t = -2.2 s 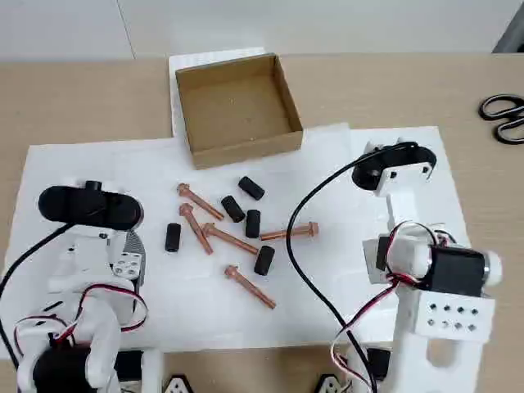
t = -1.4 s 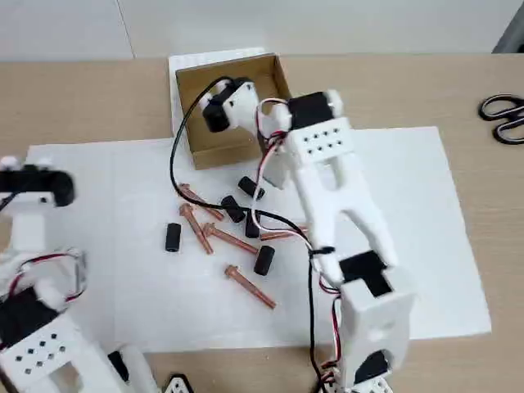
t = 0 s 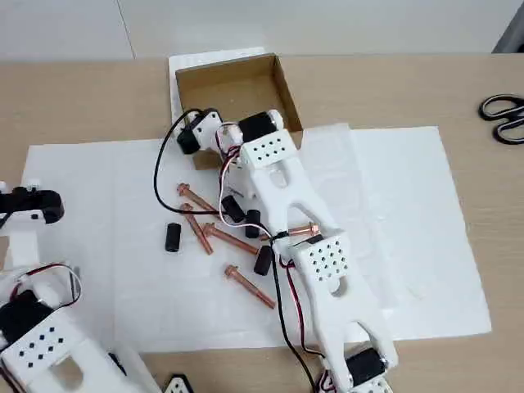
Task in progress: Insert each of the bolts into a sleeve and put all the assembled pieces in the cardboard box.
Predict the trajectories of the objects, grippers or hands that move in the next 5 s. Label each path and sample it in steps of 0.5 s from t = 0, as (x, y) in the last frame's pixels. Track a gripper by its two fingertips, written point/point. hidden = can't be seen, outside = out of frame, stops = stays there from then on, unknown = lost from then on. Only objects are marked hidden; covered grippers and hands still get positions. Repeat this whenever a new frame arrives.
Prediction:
black sleeve: (173, 237) hidden hidden hidden hidden hidden (173, 237) (173, 237) (173, 237) (169, 239) (161, 243)
copper bolt: (196, 228) (196, 228) (196, 228) (196, 228) hidden (196, 228) (196, 228) (196, 228) (196, 228) (188, 234) (185, 236)
left gripper: (54, 271)/(63, 269) (111, 228)/(125, 222) (167, 186)/(187, 175) (187, 175)/(199, 171) (191, 179)/(213, 168) (181, 172)/(203, 158) (178, 193)/(199, 178) (168, 196)/(191, 180) (169, 200)/(192, 183) (172, 215)/(194, 193) (179, 211)/(191, 198)
right gripper: (259, 182)/(244, 195) (263, 176)/(250, 187) (267, 170)/(256, 180) (304, 147)/(293, 155) (347, 103)/(333, 109) (345, 107)/(330, 113) (346, 107)/(331, 113) (346, 108)/(331, 114) (343, 109)/(328, 115) stops

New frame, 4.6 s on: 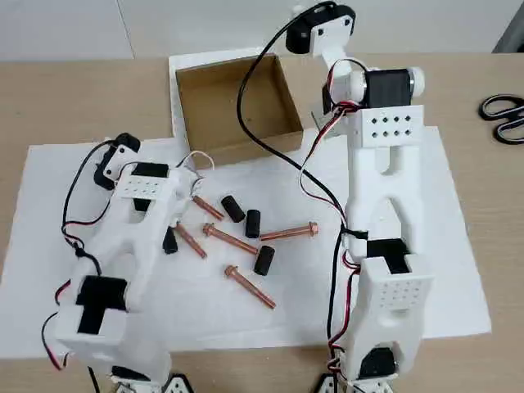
black sleeve: hidden hidden hidden (434, 39) (363, 115) (310, 161) (292, 180) (289, 185) (287, 185) (283, 185) (290, 183)
black sleeve: (169, 240) (159, 244) (155, 245) (154, 246) (154, 246) hidden hidden hidden hidden hidden hidden
copper bolt: (200, 201) (196, 208) (194, 152) (205, 79) (223, 61) (260, 102) (281, 127) (281, 130) (281, 137) (279, 145) (275, 173)
left gripper: (173, 218)/(195, 196) (180, 209)/(190, 199) (183, 144)/(192, 138) (194, 60)/(210, 56) (204, 36)/(228, 32) (246, 77)/(269, 75) (271, 100)/(291, 100) (271, 100)/(292, 100) (271, 108)/(292, 108) (269, 115)/(289, 116) (262, 149)/(282, 150)
right gripper: (342, 110)/(327, 115) (342, 110)/(327, 115) (343, 105)/(329, 111) (425, 48)/(401, 48) (372, 113)/(346, 115) (319, 161)/(295, 167) (301, 180)/(276, 189) (297, 183)/(272, 192) (296, 182)/(271, 192) (292, 182)/(267, 194) (299, 182)/(278, 194)

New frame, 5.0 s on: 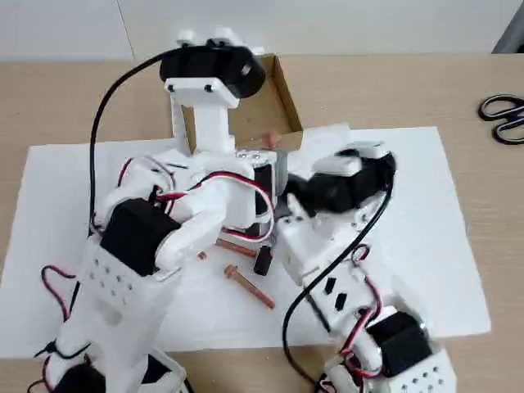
black sleeve: (290, 183) hidden hidden hidden hidden hidden hidden hidden (280, 115) stops
copper bolt: (275, 173) (274, 134) (273, 95) hidden hidden hidden hidden hidden (280, 117) stops
left gripper: (262, 149)/(282, 150) (208, 163)/(224, 162) (154, 177)/(167, 174) (127, 205)/(138, 202) (134, 218)/(145, 217) (134, 220)/(145, 219) (129, 214)/(140, 213) (119, 221)/(129, 220) (113, 228)/(123, 228) (115, 230)/(125, 230) (101, 233)/(112, 231)
right gripper: (299, 182)/(278, 194) (292, 141)/(273, 150) (286, 100)/(269, 107) (278, 92)/(262, 96) (284, 109)/(270, 113) (288, 113)/(265, 118) (316, 98)/(289, 103) (346, 151)/(320, 156) (363, 195)/(339, 200) (344, 195)/(320, 201) (291, 203)/(267, 211)

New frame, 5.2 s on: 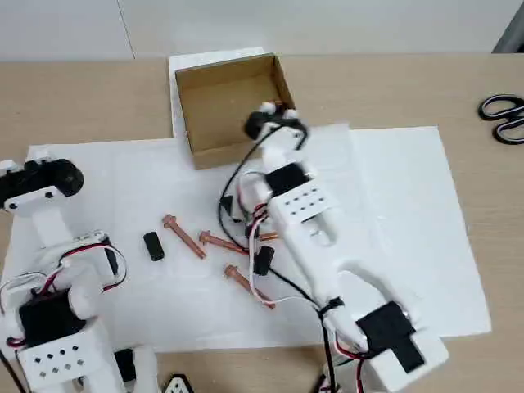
copper bolt: (184, 237) (184, 237) (184, 237) (184, 237) (184, 237) (184, 237) (184, 237) (184, 237) (184, 237) (181, 227) (177, 215)
left gripper: (91, 235)/(102, 233) (90, 235)/(101, 233) (90, 235)/(101, 233) (90, 235)/(101, 233) (96, 234)/(108, 230) (124, 227)/(146, 219) (152, 221)/(183, 207) (158, 223)/(191, 208) (162, 230)/(188, 212) (163, 221)/(183, 206) (162, 208)/(177, 198)
right gripper: (267, 210)/(243, 218) (264, 219)/(241, 223) (264, 221)/(241, 224) (263, 223)/(245, 224) (273, 221)/(258, 220) (288, 198)/(273, 196) (304, 175)/(289, 173) (322, 166)/(307, 163) (329, 164)/(314, 161) stops

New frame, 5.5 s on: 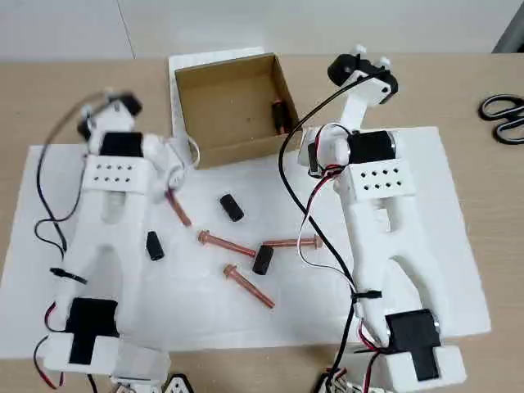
black sleeve: hidden (304, 170) (288, 181) (275, 197) (275, 204) stops
copper bolt: (174, 202) (194, 137) (227, 132) (250, 158) (255, 163) (255, 160) (261, 158) (265, 168) stops
left gripper: (162, 196)/(171, 190) (180, 117)/(197, 113) (212, 107)/(234, 103) (236, 131)/(256, 128) (240, 136)/(261, 134) (241, 133)/(261, 130) (247, 132)/(267, 130) (253, 142)/(271, 141) (254, 156)/(310, 151) (253, 156)/(300, 153) (252, 156)/(271, 153)
right gripper: (330, 164)/(315, 160) (319, 167)/(298, 167) (298, 180)/(275, 183) (285, 195)/(262, 202) (284, 202)/(260, 209) (285, 206)/(261, 209) (287, 208)/(263, 213) (288, 209)/(265, 218) (289, 210)/(266, 219) (287, 209)/(266, 218) (287, 205)/(266, 215)

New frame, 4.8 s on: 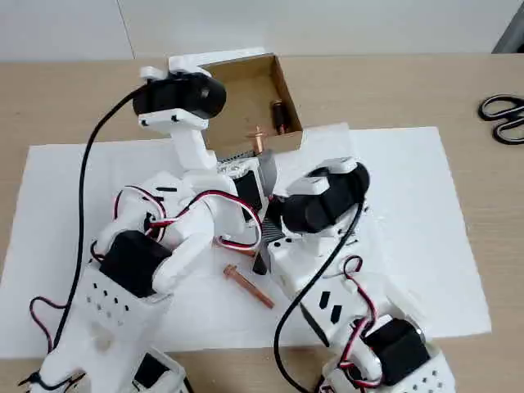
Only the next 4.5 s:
black sleeve: (276, 210) (281, 204) (284, 200) (290, 191) hidden hidden hidden hidden hidden (274, 115)
copper bolt: (264, 170) (269, 174) (276, 182) (289, 191) hidden hidden hidden hidden hidden (275, 118)
left gripper: (253, 151)/(271, 150) (258, 159)/(276, 157) (264, 171)/(282, 170) (264, 174)/(313, 185) (222, 183)/(270, 192) (170, 195)/(206, 198) (118, 207)/(141, 203) (94, 216)/(115, 208) (77, 223)/(97, 214) (64, 229)/(84, 219)
right gripper: (286, 208)/(264, 218) (291, 202)/(271, 212) (294, 198)/(274, 207) (301, 189)/(280, 197) (297, 168)/(277, 175) (289, 144)/(271, 149) (281, 119)/(265, 124) (262, 134)/(245, 139) (240, 158)/(223, 164) (223, 177)/(205, 184)

